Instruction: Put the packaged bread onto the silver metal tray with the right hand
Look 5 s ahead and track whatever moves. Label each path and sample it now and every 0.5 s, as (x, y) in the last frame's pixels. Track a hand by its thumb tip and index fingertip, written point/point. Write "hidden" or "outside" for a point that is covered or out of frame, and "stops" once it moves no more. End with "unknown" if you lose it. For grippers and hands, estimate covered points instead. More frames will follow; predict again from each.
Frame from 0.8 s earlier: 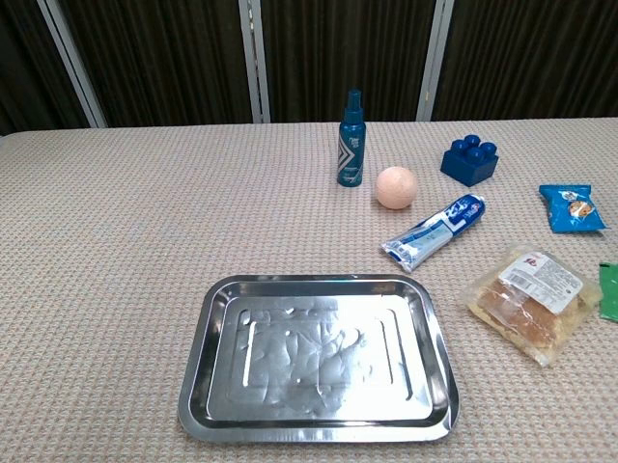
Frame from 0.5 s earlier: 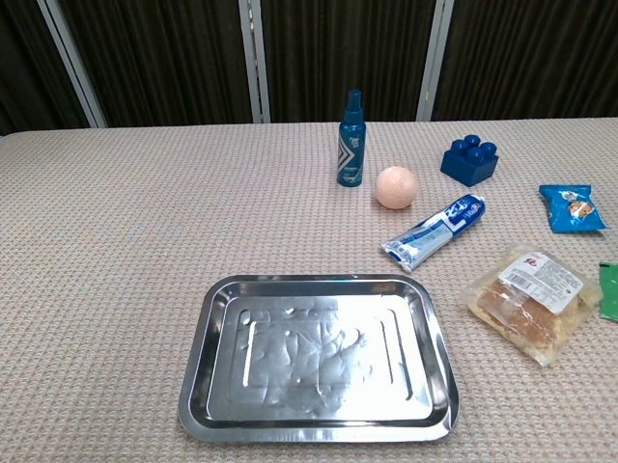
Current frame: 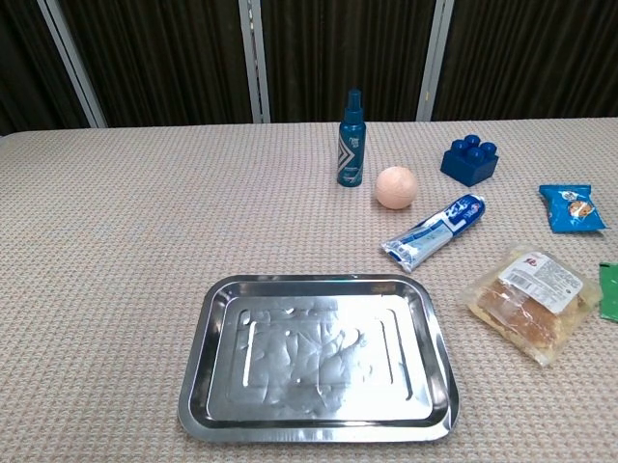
packaged bread: (532, 303) (532, 303) (532, 303) (532, 303) (532, 303) (541, 308) (532, 303) (429, 296) (322, 321) (281, 341) (281, 341)
right robot hand: outside outside outside (571, 318)/(499, 197) (529, 347)/(461, 251) (526, 350)/(478, 277) (497, 335)/(467, 266) (392, 332)/(359, 255) (311, 356)/(254, 266) (332, 334)/(252, 230) (375, 274)/(306, 170)

